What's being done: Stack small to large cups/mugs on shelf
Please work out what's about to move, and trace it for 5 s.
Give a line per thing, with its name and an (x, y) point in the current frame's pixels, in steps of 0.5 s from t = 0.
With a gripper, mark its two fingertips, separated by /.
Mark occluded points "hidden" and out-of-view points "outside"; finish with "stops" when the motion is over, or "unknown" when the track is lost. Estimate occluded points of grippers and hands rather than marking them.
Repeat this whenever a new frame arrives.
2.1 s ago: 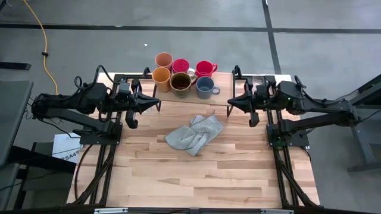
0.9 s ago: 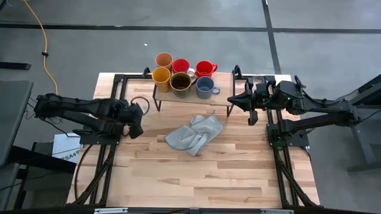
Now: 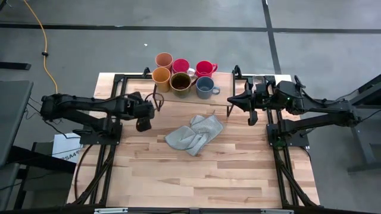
clear plastic mug: hidden hidden hidden hidden hidden hidden hidden (172, 129) (181, 107) (172, 90) (173, 92)
robot's left gripper: (145, 106)/(148, 116) (142, 103)/(145, 112) (144, 103)/(146, 111) (145, 107)/(145, 108) (144, 109)/(144, 109) (143, 112)/(143, 112) (148, 123)/(148, 123) (170, 135)/(170, 135) (177, 111)/(177, 111) (164, 98)/(164, 98) (165, 99)/(165, 99)
robot's right gripper: (227, 99)/(227, 99) (227, 100)/(227, 100) (227, 100)/(227, 100) (227, 100)/(227, 100) (227, 100)/(227, 100) (227, 99)/(227, 99) (227, 100)/(227, 100) (228, 100)/(228, 100) (228, 101)/(228, 101) (223, 103)/(223, 103) (209, 111)/(209, 108)

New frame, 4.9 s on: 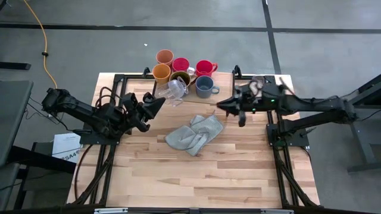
clear plastic mug: (172, 92) (174, 93) (177, 94) (179, 94) (180, 95) (180, 95) (186, 92) (210, 93) (222, 98) (229, 102) (228, 105)
robot's left gripper: (165, 99)/(165, 99) (166, 100)/(166, 100) (169, 102)/(169, 102) (171, 102)/(171, 102) (172, 103)/(172, 103) (172, 102)/(172, 103) (169, 102)/(169, 107) (162, 99)/(163, 106) (167, 103)/(169, 110) (183, 110)/(186, 121) (206, 120)/(210, 131)
robot's right gripper: (217, 107)/(217, 105) (195, 107)/(193, 101) (189, 107)/(187, 103) (182, 108)/(182, 103) (182, 105)/(182, 104) (182, 104)/(182, 103) (188, 101)/(188, 101) (212, 103)/(212, 103) (233, 107)/(233, 107) (233, 111)/(233, 111) (233, 113)/(233, 113)

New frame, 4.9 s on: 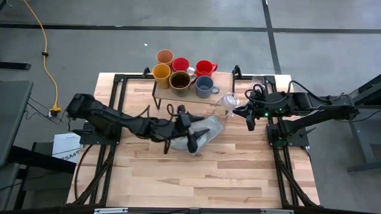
clear plastic mug: (229, 102) (225, 114) (224, 113) (224, 112) (223, 113) (221, 116) (219, 118) (218, 118) (218, 116) stops
robot's left gripper: (205, 119)/(209, 130) (206, 118)/(209, 130) (207, 107)/(210, 118) (215, 105)/(218, 116) (217, 108)/(218, 110) (217, 110)/(217, 110) (215, 109)/(215, 109) (213, 112)/(213, 112) (212, 110)/(212, 110) stops
robot's right gripper: (233, 111)/(233, 111) (233, 122)/(233, 122) (231, 120)/(231, 120) (231, 120)/(231, 120) (230, 120)/(230, 120) (230, 120)/(231, 120) (243, 108)/(243, 107) (232, 112)/(232, 103) (238, 115)/(235, 107) (228, 123)/(225, 116) (225, 123)/(223, 116)

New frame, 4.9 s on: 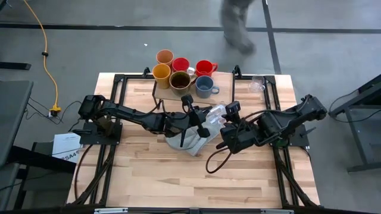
clear plastic mug: (217, 115) (217, 115) (217, 115) (217, 115) (217, 114) (220, 114) (229, 106) (236, 96) (235, 80) (227, 76) (223, 76)
robot's left gripper: (212, 107)/(212, 107) (212, 107)/(212, 107) (212, 107)/(213, 108) (211, 104)/(214, 113) (201, 107)/(205, 118) (164, 108)/(169, 118) (154, 107)/(157, 117) (156, 109)/(158, 119) stops
robot's right gripper: (224, 123)/(223, 116) (225, 121)/(224, 120) (224, 121)/(224, 121) (224, 121)/(224, 120) (224, 120)/(224, 120) (225, 120)/(225, 120) (246, 114)/(246, 114) (245, 100)/(245, 100) (243, 87)/(243, 87) (232, 80)/(232, 80) (226, 80)/(226, 80)

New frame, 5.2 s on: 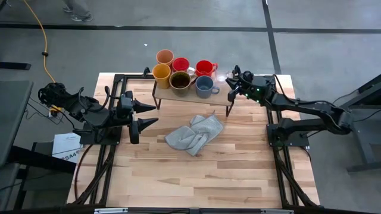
robot's left gripper: (156, 108)/(159, 119) (156, 108)/(159, 118) (156, 108)/(159, 118) (156, 108)/(159, 118) (156, 108)/(159, 118) (165, 101)/(165, 112) (155, 103)/(153, 112) (152, 103)/(149, 110) stops
robot's right gripper: (226, 79)/(226, 79) (226, 81)/(227, 81) (225, 82)/(227, 80) (229, 84)/(233, 80) (241, 87)/(244, 83) (241, 98)/(240, 92) (241, 101)/(240, 95) (242, 102)/(241, 94) (238, 97)/(238, 91) (249, 79)/(256, 78) (250, 83)/(256, 82)

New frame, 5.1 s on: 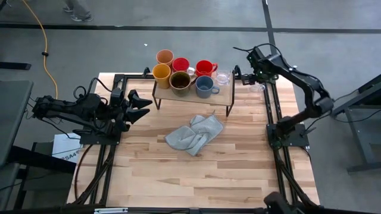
clear plastic mug: (257, 84) (257, 84) (257, 84) (258, 83) (258, 78) (258, 73) (235, 93) (215, 110) (210, 118) stops
robot's left gripper: (152, 102)/(150, 110) (152, 101)/(150, 109) (152, 101)/(150, 109) (152, 100)/(150, 108) (152, 100)/(150, 108) (152, 100)/(150, 108) (152, 100)/(150, 108) (157, 104)/(156, 112) (160, 108)/(159, 116) stops
robot's right gripper: (251, 83)/(258, 82) (251, 86)/(257, 84) (251, 87)/(256, 84) (255, 85)/(257, 84) (256, 80)/(256, 80) (257, 76)/(257, 76) (241, 92)/(241, 92) (215, 119)/(215, 119) (214, 125)/(214, 125) stops

